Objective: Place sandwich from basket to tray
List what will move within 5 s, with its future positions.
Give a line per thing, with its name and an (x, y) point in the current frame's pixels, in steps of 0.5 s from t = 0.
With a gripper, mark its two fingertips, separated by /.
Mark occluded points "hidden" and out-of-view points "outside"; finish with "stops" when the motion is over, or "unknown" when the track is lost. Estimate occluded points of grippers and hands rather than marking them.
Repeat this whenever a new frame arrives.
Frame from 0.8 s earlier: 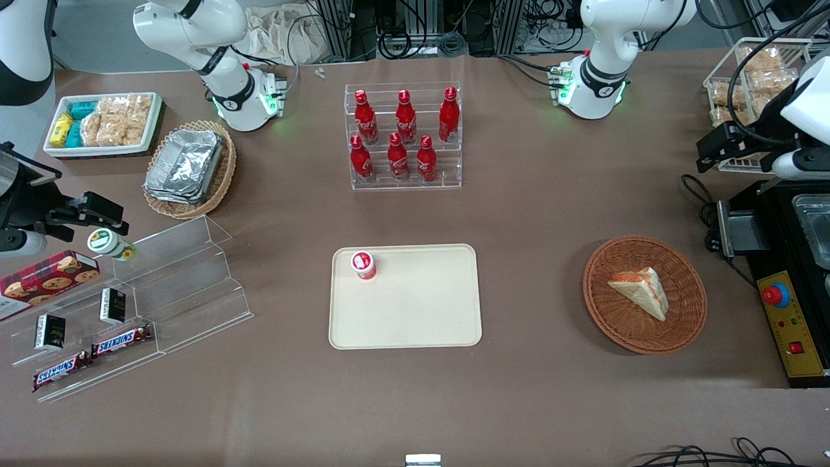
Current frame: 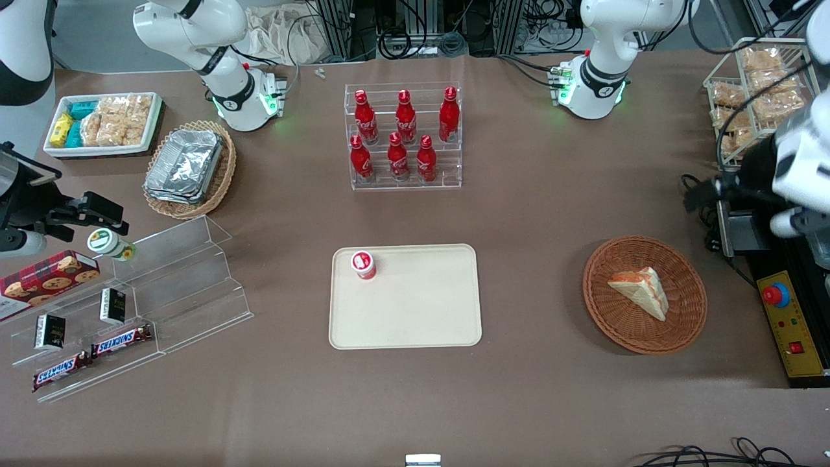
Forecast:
triangular sandwich: (642, 291) (642, 291) (642, 291) (642, 291) (651, 275) (609, 268) (524, 278) (474, 298) (466, 307) stops
gripper: (687, 214)/(734, 199) (663, 281)/(690, 251) (643, 295)/(664, 267) (636, 300)/(652, 278) (658, 284)/(666, 274) (613, 262)/(621, 260) (505, 261)/(515, 261) (463, 286)/(473, 286) (449, 302)/(478, 305) (442, 304)/(479, 308) (498, 286)/(545, 286)

